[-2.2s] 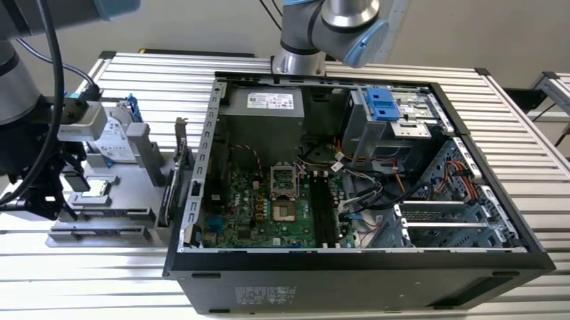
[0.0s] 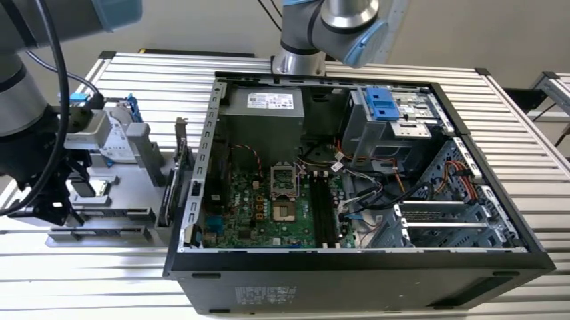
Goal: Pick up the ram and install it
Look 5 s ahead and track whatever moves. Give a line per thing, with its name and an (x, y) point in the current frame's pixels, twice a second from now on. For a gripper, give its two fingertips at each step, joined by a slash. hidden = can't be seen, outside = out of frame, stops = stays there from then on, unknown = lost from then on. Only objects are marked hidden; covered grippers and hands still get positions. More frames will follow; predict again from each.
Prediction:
gripper: (67, 233)/(89, 183) (70, 235)/(92, 185) (71, 236)/(92, 186) (72, 237)/(93, 187) (73, 238)/(94, 189) (73, 240)/(94, 190) (73, 241)/(94, 191) stops

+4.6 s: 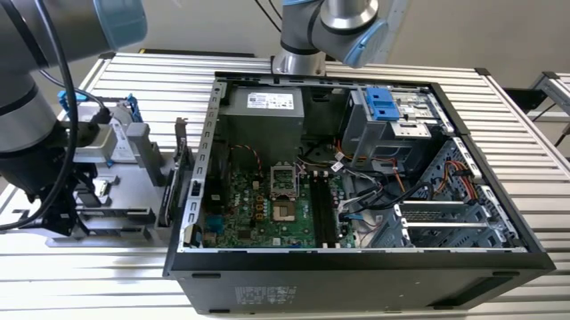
gripper: (74, 244)/(95, 194) (74, 245)/(95, 195) (75, 247)/(96, 197) (75, 248)/(96, 198) (75, 249)/(96, 199) (75, 251)/(96, 201) (75, 252)/(96, 202) stops

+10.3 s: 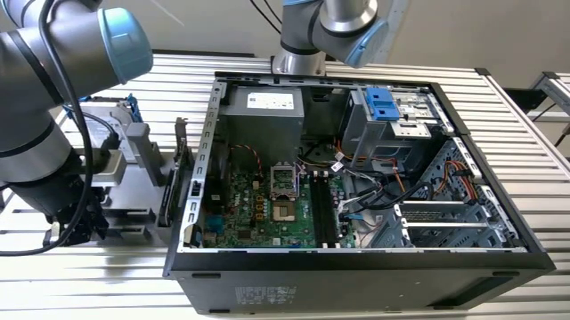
gripper: (87, 256)/(105, 207) (88, 255)/(105, 206) (88, 255)/(105, 206) (87, 257)/(104, 207) (87, 257)/(104, 208) (100, 235)/(100, 235) stops

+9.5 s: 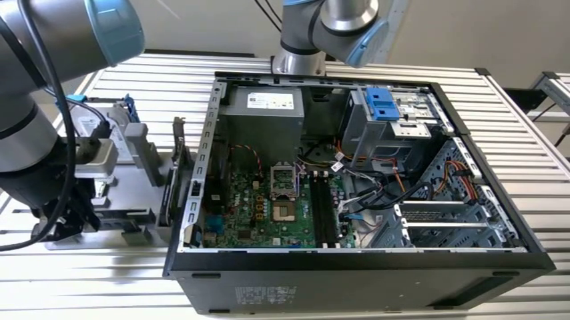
RAM stick: (90, 225) (89, 224) (88, 222) (87, 221) (86, 220) (84, 219) (83, 217) (82, 216) (81, 215) stops
gripper: (92, 229)/(92, 229) (91, 228)/(91, 228) (90, 226)/(90, 226) (89, 225)/(89, 225) (88, 224)/(88, 224) (87, 222)/(87, 222) (85, 221)/(85, 221) (84, 219)/(84, 219) (83, 218)/(83, 218) stops

